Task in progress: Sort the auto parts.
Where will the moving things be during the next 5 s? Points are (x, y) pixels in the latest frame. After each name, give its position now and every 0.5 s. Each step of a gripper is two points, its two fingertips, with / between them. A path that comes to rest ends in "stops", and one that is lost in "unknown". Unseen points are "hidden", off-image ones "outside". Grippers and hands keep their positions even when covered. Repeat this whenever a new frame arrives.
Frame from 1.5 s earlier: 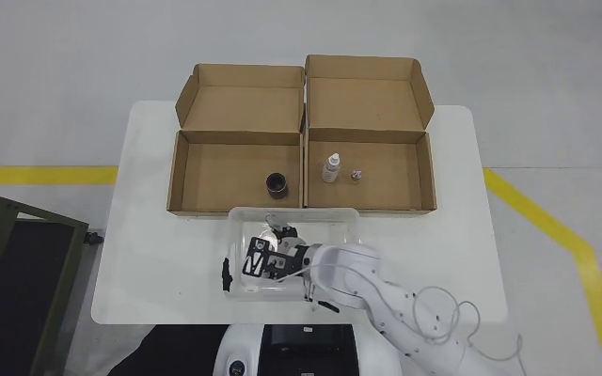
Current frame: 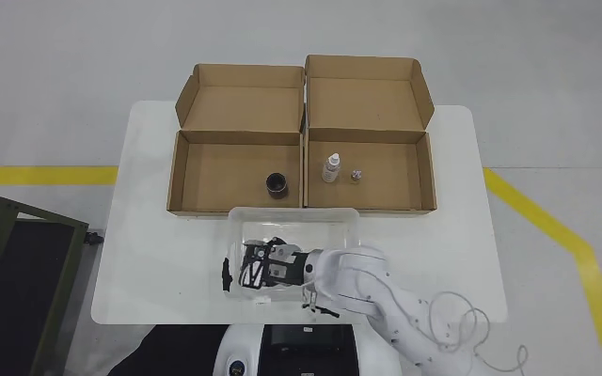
silver metal cylindrical sleeve: hidden (235, 240) (260, 209) (275, 198) (283, 199) (276, 198) (249, 188) (232, 180) (230, 177) (234, 178) (238, 182)
robot's right gripper: (243, 264)/(248, 246) (225, 247)/(233, 225) (240, 218)/(251, 192) (274, 206)/(286, 177) (273, 209)/(285, 179) (268, 209)/(279, 181) (237, 193)/(247, 172) (218, 185)/(228, 169) (214, 179)/(225, 165) (227, 176)/(238, 164) (231, 182)/(242, 171)

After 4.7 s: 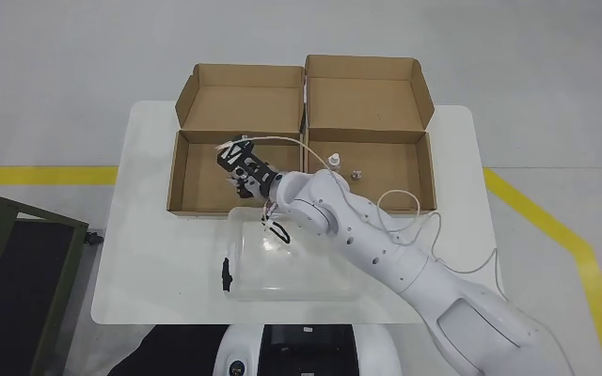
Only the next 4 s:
silver metal cylindrical sleeve: (237, 180) (239, 184) (241, 187) hidden hidden (245, 191) stops
robot's right gripper: (230, 178)/(240, 167) (233, 184)/(243, 173) (233, 189)/(244, 176) (224, 192)/(240, 173) (204, 199)/(238, 154) (248, 206)/(287, 148) (317, 217)/(366, 170) (382, 231)/(440, 200) (399, 233)/(456, 207)

